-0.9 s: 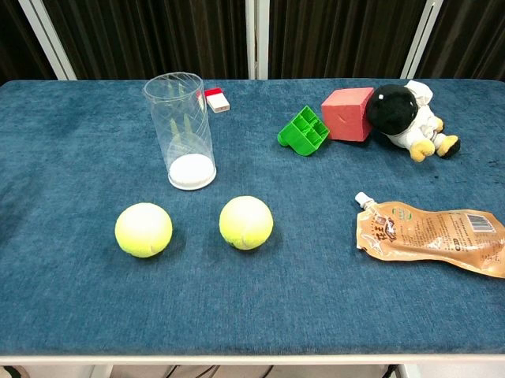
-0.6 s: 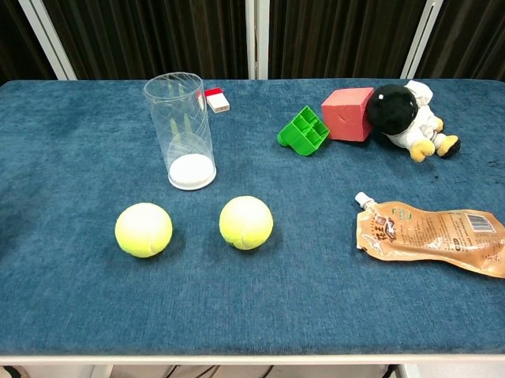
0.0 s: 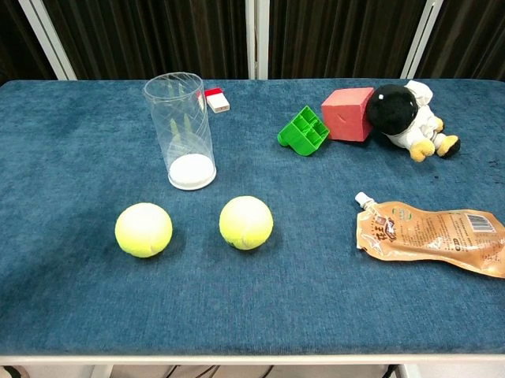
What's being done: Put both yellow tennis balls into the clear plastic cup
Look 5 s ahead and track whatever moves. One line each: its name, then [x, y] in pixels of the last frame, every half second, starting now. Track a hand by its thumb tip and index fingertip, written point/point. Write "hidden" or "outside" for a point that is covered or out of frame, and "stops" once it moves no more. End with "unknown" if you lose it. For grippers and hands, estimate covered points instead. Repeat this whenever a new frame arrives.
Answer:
yellow tennis ball: [144, 230] [144, 230] [144, 230] [132, 217] [95, 92] [135, 28] [178, 39] [178, 65] [185, 141] [189, 161] hidden
five-fingered robot hand: outside [77, 269]/[156, 160] [125, 276]/[190, 198] [127, 253]/[167, 196] [102, 129]/[126, 73] [145, 65]/[161, 2] [186, 72]/[196, 9] [176, 80]/[199, 16] [180, 90]/[217, 24] [208, 190]/[267, 130] [219, 243]/[277, 195]

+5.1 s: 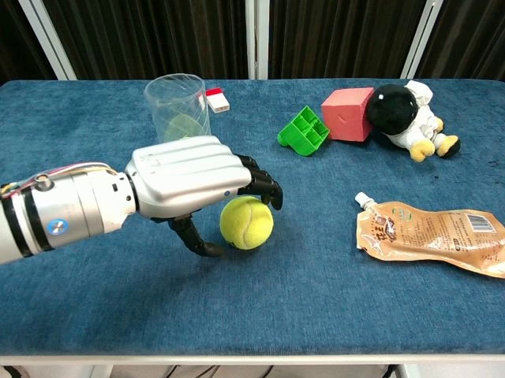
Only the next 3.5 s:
yellow tennis ball: [246, 223] [247, 218] [243, 173] [219, 82] [180, 46] [174, 83] [177, 125] [179, 124]
five-fingered robot hand: [221, 251]/[278, 206] [229, 247]/[276, 206] [235, 203]/[271, 158] [215, 117]/[247, 65] [183, 78]/[205, 30] [170, 84]/[200, 29] [161, 85]/[207, 22] outside

